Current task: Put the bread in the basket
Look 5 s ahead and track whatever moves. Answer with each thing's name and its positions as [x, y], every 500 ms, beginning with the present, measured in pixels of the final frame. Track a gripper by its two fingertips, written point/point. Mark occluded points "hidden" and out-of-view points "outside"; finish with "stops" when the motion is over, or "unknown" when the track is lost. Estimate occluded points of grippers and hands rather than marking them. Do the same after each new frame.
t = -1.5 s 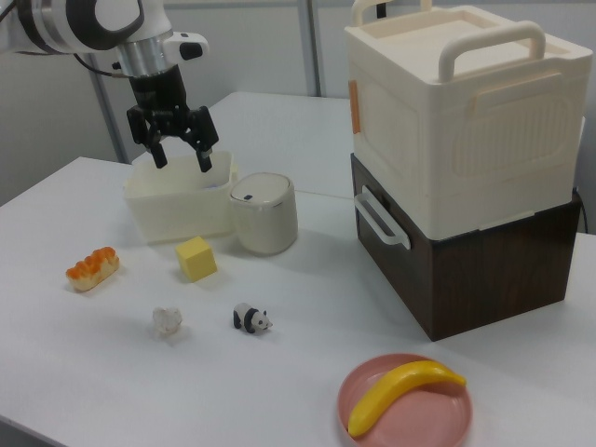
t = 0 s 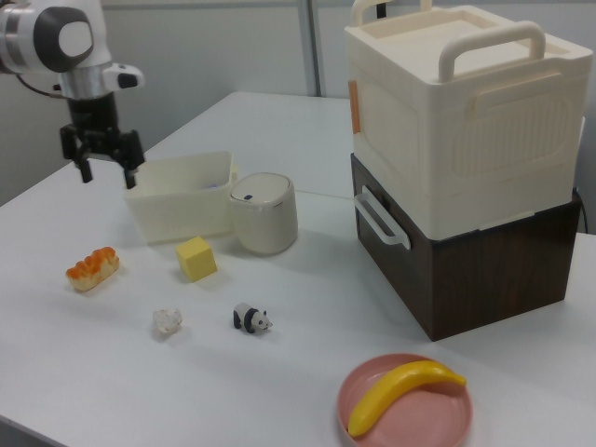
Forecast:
golden bread loaf: [93, 269] [93, 269] [93, 269] [93, 268] [101, 240] [108, 211] [115, 184] hidden hidden hidden hidden
gripper: [132, 187]/[92, 182] [94, 213]/[65, 203] [100, 257]/[75, 249] [109, 273]/[84, 266] [102, 273]/[93, 270] [97, 239]/[93, 238] [118, 186]/[115, 184] [158, 158]/[148, 153] [166, 160]/[140, 149] [173, 165]/[148, 156] [200, 165]/[168, 164]

